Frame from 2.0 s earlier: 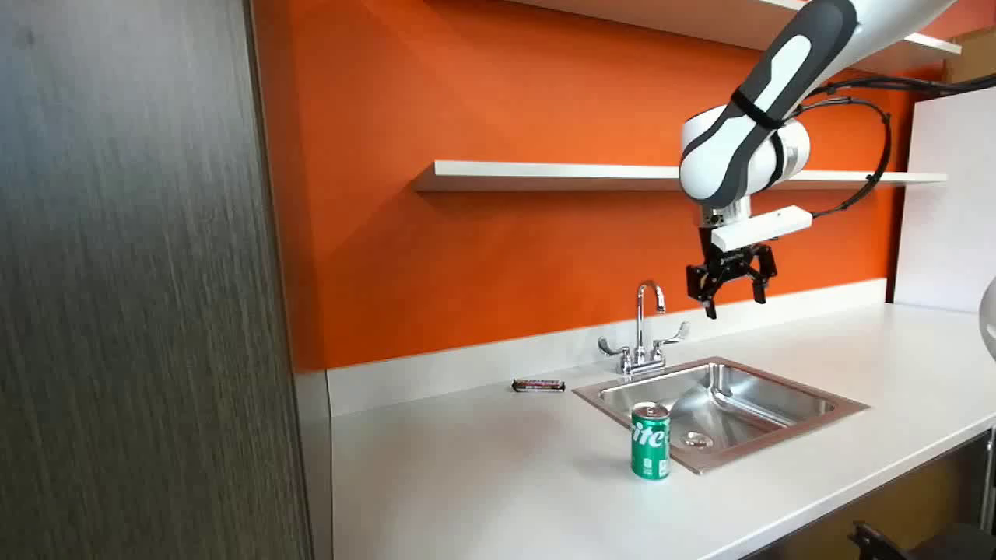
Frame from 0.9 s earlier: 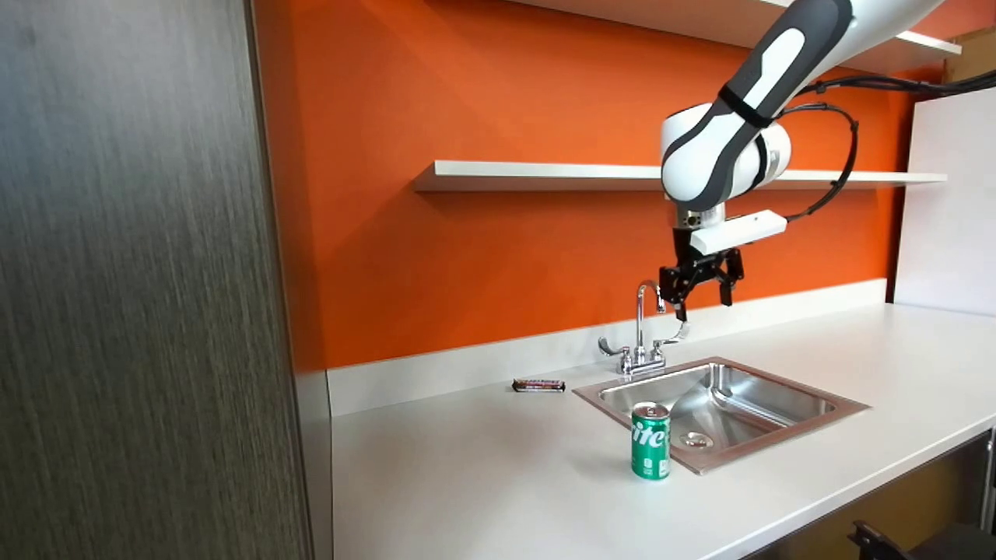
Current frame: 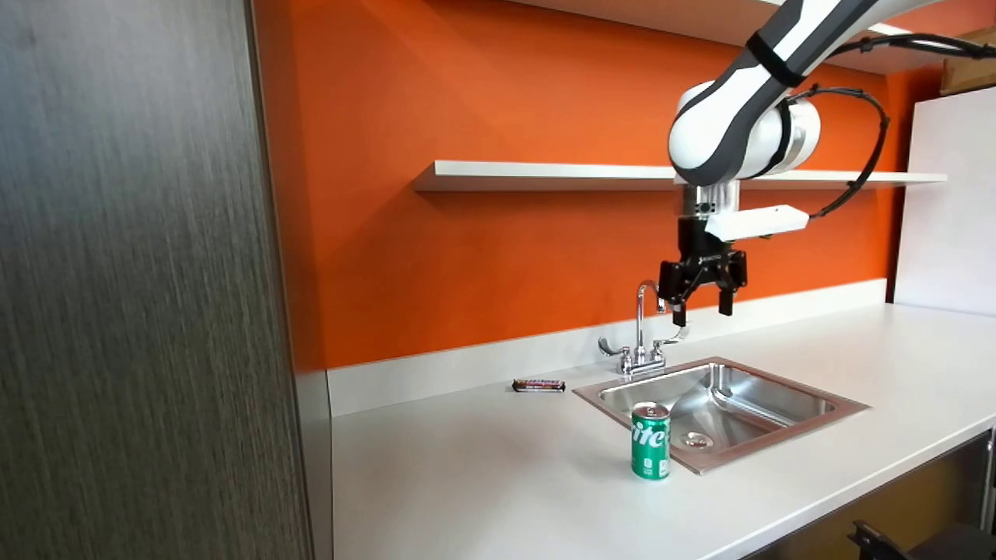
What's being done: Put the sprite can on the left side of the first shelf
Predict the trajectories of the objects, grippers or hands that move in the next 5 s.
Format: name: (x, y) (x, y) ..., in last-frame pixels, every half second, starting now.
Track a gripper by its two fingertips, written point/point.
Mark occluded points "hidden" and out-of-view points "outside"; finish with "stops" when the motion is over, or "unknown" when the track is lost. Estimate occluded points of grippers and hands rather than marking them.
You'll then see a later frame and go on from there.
gripper: (722, 314)/(682, 325) (742, 330)/(701, 344) (748, 343)/(708, 359) (738, 350)/(702, 370) (734, 371)/(695, 388) (720, 393)/(680, 409) (718, 406)/(678, 422) (722, 412)/(681, 428) (722, 412)/(681, 428) (726, 417)/(685, 434) (730, 430)/(689, 447)

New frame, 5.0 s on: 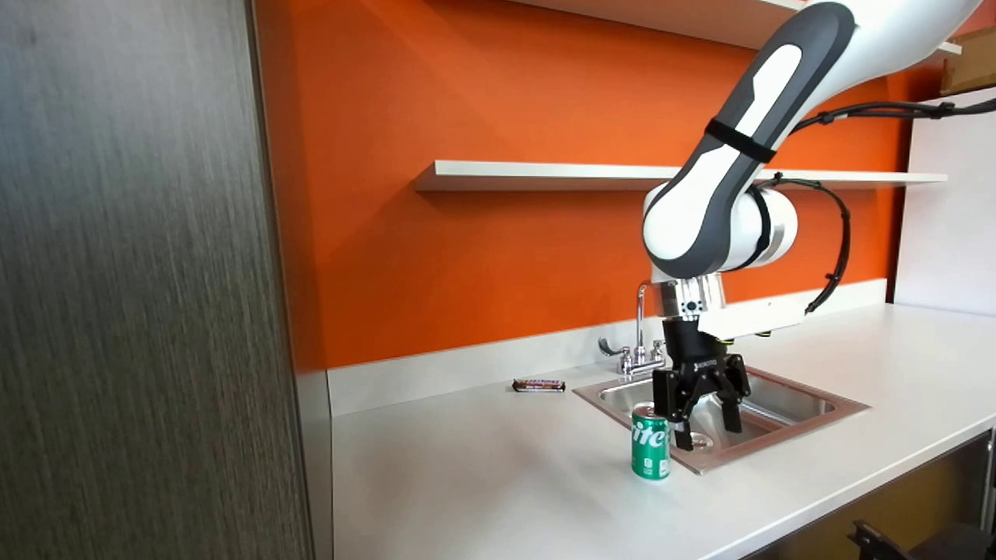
green Sprite can: (650, 440) (650, 440) (650, 440) (650, 440) (650, 440) (650, 440) (649, 440) (648, 440) (646, 440) (649, 428) (655, 411)
gripper: (730, 430)/(689, 447) (726, 441)/(685, 460) (718, 447)/(678, 466) (703, 442)/(662, 460) (687, 436)/(643, 449) (677, 432)/(631, 442) (671, 427)/(623, 434) (668, 426)/(619, 430) (661, 434)/(627, 437) (663, 433)/(630, 437) (670, 420)/(638, 425)

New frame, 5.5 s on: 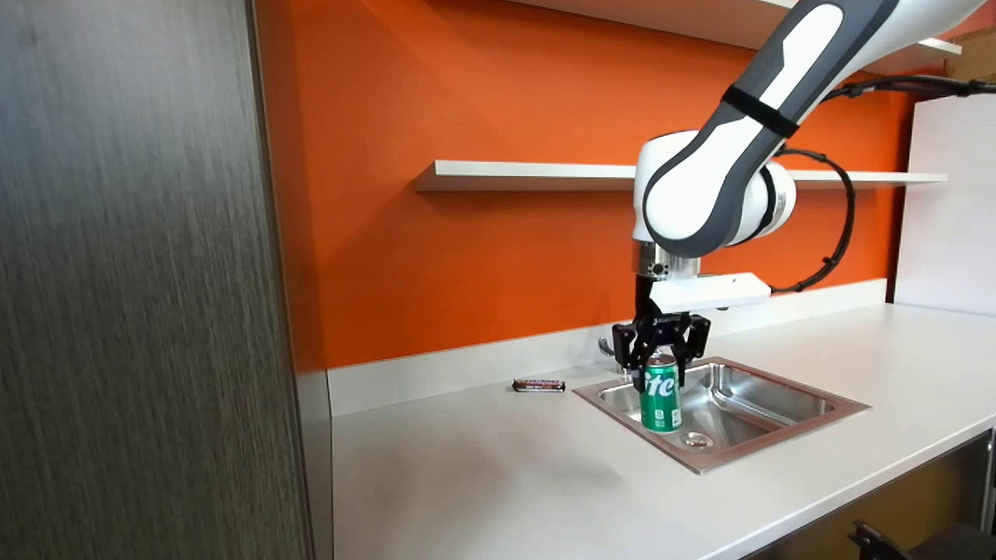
green Sprite can: (660, 394) (665, 334) (659, 253) (642, 179) (616, 138) (590, 96) (565, 98) (550, 114) (544, 120) (538, 125) (536, 130)
gripper: (674, 384)/(641, 391) (684, 328)/(649, 335) (679, 246)/(643, 250) (662, 159)/(625, 159) (640, 102)/(603, 99) (608, 88)/(573, 85) (582, 92)/(550, 90) (567, 108)/(536, 106) (556, 118)/(526, 117) (553, 121)/(524, 120) (549, 126)/(520, 125)

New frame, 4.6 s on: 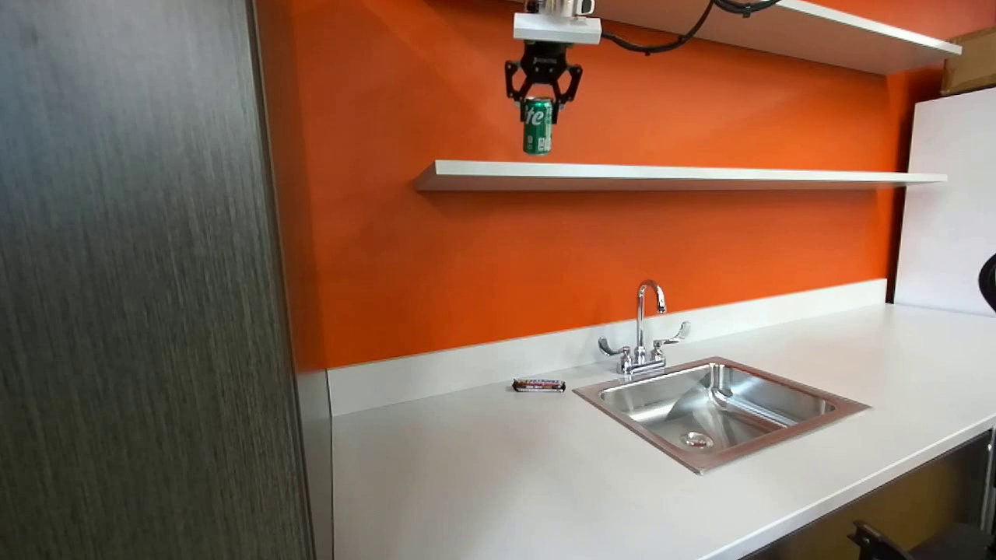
gripper: (552, 122)/(524, 121) (548, 127)/(520, 126) (548, 130)/(520, 130) (547, 134)/(519, 134) (554, 131)/(514, 130) (557, 125)/(515, 125) (565, 115)/(522, 115) (586, 98)/(540, 101) (626, 107)/(582, 116) (677, 153)/(635, 165) (700, 218)/(659, 233)

